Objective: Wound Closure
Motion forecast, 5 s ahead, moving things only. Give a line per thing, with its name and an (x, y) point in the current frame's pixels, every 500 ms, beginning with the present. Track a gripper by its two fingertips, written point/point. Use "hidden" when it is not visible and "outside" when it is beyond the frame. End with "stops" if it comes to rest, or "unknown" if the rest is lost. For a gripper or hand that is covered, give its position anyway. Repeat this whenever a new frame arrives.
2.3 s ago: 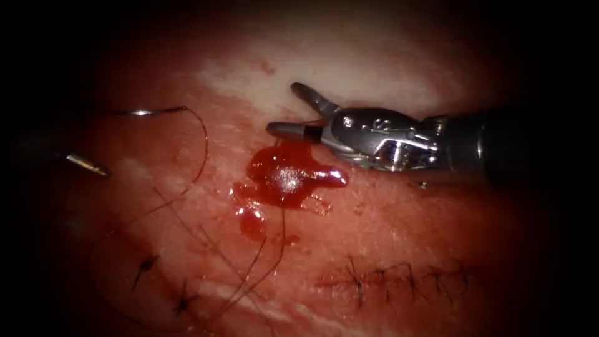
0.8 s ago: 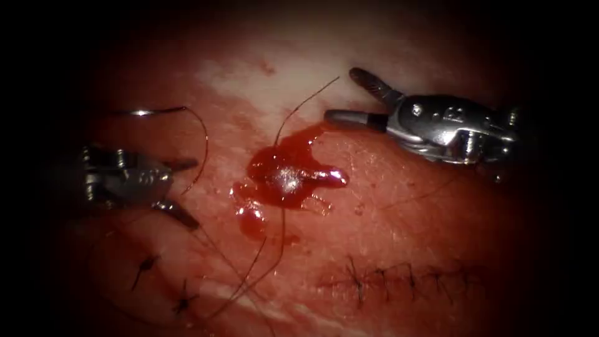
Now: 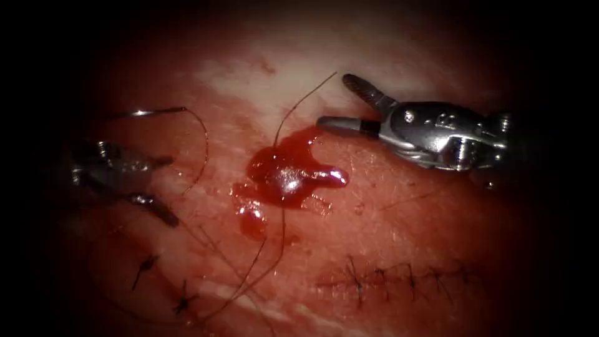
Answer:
curved suture needle: (147, 112) (147, 112) (147, 112) (141, 112) (133, 110) (139, 110) stops
thin black suture thread: (204, 214) (203, 214) (201, 214) (196, 208) (189, 197) (183, 183) (189, 192) (196, 200) stops
left gripper: (173, 160)/(178, 224) (133, 188)/(122, 242) (117, 212)/(93, 258) (116, 217)/(98, 245) (87, 203)/(86, 208) (66, 192)/(65, 197) (123, 183)/(120, 201) (181, 175)/(176, 205) (149, 182)/(143, 218) (85, 205)/(74, 242) (129, 254)/(105, 292)
right gripper: (343, 78)/(317, 123) (341, 79)/(314, 124) (338, 82)/(312, 126) (336, 84)/(310, 128) (335, 87)/(310, 131) (333, 88)/(309, 134) (305, 131)/(283, 191) (276, 174)/(257, 248) (264, 186)/(246, 262) (265, 178)/(247, 250) (269, 175)/(254, 247)

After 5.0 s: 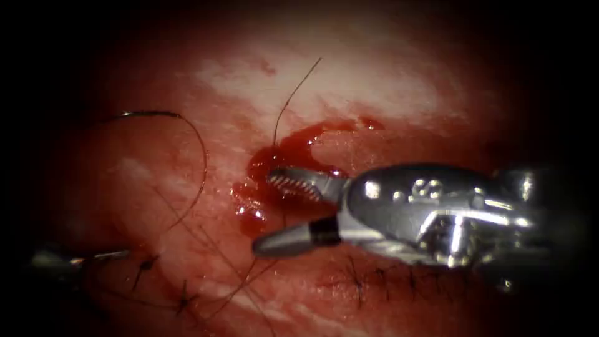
curved suture needle: (142, 113) (142, 113) (142, 113) (143, 114) (151, 112) (150, 112) (149, 112) (143, 114) (147, 113) (156, 110) (157, 109)
thin black suture thread: (198, 204) (203, 193) (222, 183) (240, 174) (246, 165) (253, 169) (256, 171) (255, 172) (250, 163) (249, 157) (251, 154)
left gripper: (129, 254)/(105, 292) (115, 262)/(113, 267) (146, 221)/(144, 226) (175, 173)/(174, 182) (221, 145)/(220, 154) (266, 177)/(266, 184) (257, 216)/(256, 222) (236, 220)/(236, 228) (240, 162)/(240, 171) (267, 133)/(267, 142) (270, 151)/(270, 157)
right gripper: (269, 175)/(254, 247) (268, 175)/(252, 246) (265, 177)/(249, 248) (284, 165)/(282, 171) (243, 188)/(241, 196) (224, 176)/(216, 194) (242, 131)/(218, 185) (257, 149)/(235, 197) (246, 161)/(225, 210) (224, 178)/(207, 228) (218, 175)/(203, 227)

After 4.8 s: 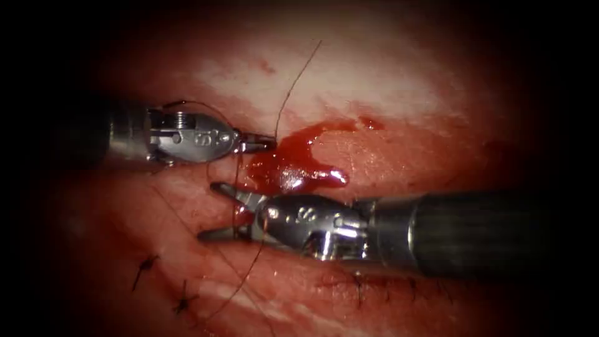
curved suture needle: (160, 108) (151, 112) (147, 113) (147, 113) (147, 113) (148, 113) (148, 112) (144, 99) (138, 78) (134, 65) hidden
thin black suture thread: (249, 155) (254, 153) (256, 154) (255, 150) (254, 141) (252, 135) (250, 129) (246, 117) (242, 101) (241, 95) (246, 104)
left gripper: (276, 139)/(276, 146) (261, 168)/(261, 173) (257, 199)/(257, 205) (257, 197)/(257, 203) (260, 180)/(260, 187) (263, 166)/(263, 174) (263, 158)/(263, 166) outside outside outside outside
right gripper: (212, 185)/(197, 236) (229, 160)/(212, 213) (261, 143)/(238, 190) (288, 122)/(259, 162) (292, 101)/(260, 134) (289, 82)/(254, 112) (283, 64)/(248, 92) (276, 73)/(250, 94) (269, 98)/(257, 109) (266, 127)/(263, 132) (270, 161)/(266, 165)

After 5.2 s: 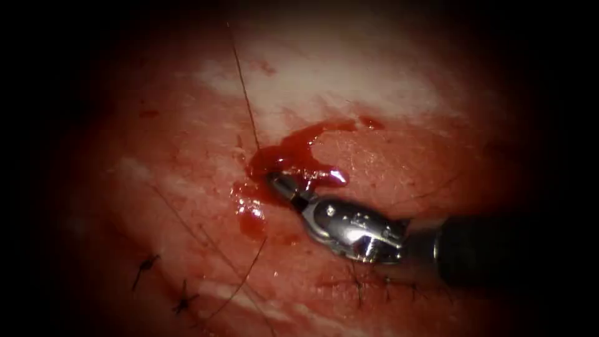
curved suture needle: hidden hidden hidden hidden hidden hidden hidden (237, 75) (238, 110) (228, 96) (221, 58)
thin black suture thread: (248, 108) (261, 110) (261, 119) (261, 126) (262, 129) (257, 133) (226, 144) (199, 161) (193, 183) (201, 174) (212, 158)
left gripper: outside outside outside outside outside outside outside (231, 75)/(237, 149) (239, 113)/(236, 150) (238, 116)/(236, 122) (243, 66)/(241, 73)
right gripper: (271, 174)/(268, 179) (284, 211)/(280, 216) (274, 229)/(270, 234) (268, 243)/(263, 249) (266, 253)/(261, 259) (264, 261)/(259, 267) (263, 262)/(258, 268) (261, 262)/(256, 269) stops

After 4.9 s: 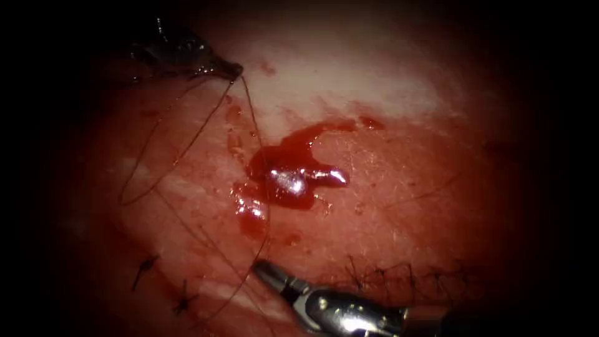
curved suture needle: (215, 59) (242, 54) (257, 30) (264, 22) (239, 31) (226, 51) (209, 75) (198, 105) (201, 134) (203, 143) (170, 138)
thin black suture thread: (208, 156) (231, 163) (244, 143) (256, 130) (231, 146) (220, 141) (225, 150) (224, 167) (222, 187) (220, 200) (213, 205)
left gripper: (242, 68)/(240, 76) (247, 58)/(245, 64) (257, 32)/(256, 38) (256, 25)/(255, 32) (252, 34)/(250, 40) (243, 47)/(239, 58) (232, 65)/(228, 79) (227, 93)/(221, 108) (230, 118)/(225, 136) (224, 124)/(223, 159) (169, 116)/(178, 200)
right gripper: (257, 262)/(253, 269) (256, 261)/(252, 268) (261, 278)/(256, 284) (263, 285)/(258, 291) (272, 280)/(247, 317) (275, 276)/(244, 321) (274, 257)/(243, 308) (277, 270)/(274, 277) (276, 222)/(273, 232) (264, 179)/(262, 187) (269, 190)/(265, 201)

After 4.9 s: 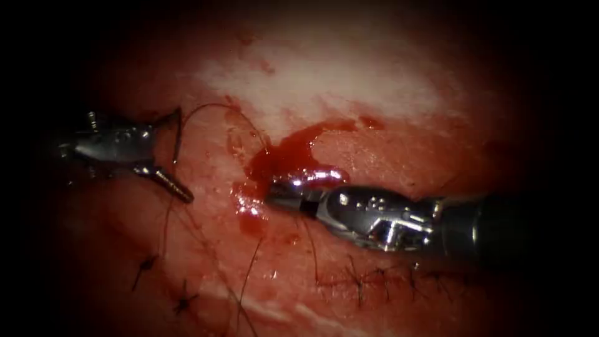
curved suture needle: (178, 133) (138, 158) (138, 178) (138, 178) (140, 176) (145, 175) (160, 174) (175, 174) (184, 173) stops
thin black suture thread: (214, 202) (208, 216) (208, 219) (208, 219) (208, 219) (209, 220) (213, 222) (217, 225) (226, 227) (235, 228) (238, 231)
left gripper: (181, 112)/(192, 200) (121, 129)/(124, 198) outside (175, 226)/(175, 282) (169, 224)/(175, 264) (169, 222)/(179, 245) (199, 216)/(205, 233) (228, 210)/(230, 221) (265, 201)/(264, 209) (290, 196)/(289, 202) (291, 187)/(290, 193)
right gripper: (270, 188)/(266, 199) (268, 196)/(263, 210) (268, 198)/(261, 213) (267, 201)/(260, 217) (265, 203)/(257, 220) (263, 200)/(256, 217) (261, 177)/(256, 191) (259, 154)/(256, 164) (241, 132)/(239, 142) (216, 118)/(214, 126) (227, 131)/(226, 139)

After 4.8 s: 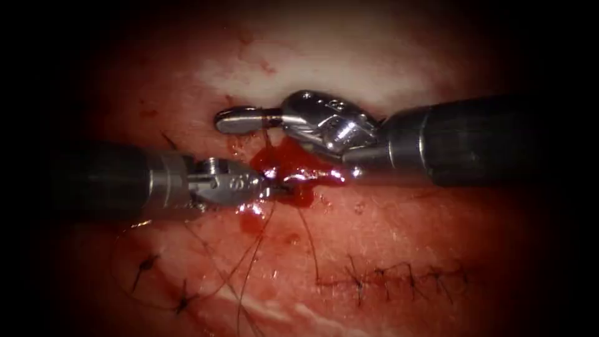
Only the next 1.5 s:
thin black suture thread: (238, 228) (238, 235) (239, 242) (240, 246)
left gripper: (294, 187)/(293, 193) (287, 188)/(286, 194) (281, 188)/(279, 194) (277, 188)/(275, 195)
right gripper: (217, 115)/(215, 124) (241, 155)/(242, 162) (265, 194)/(269, 200) (280, 218)/(285, 223)

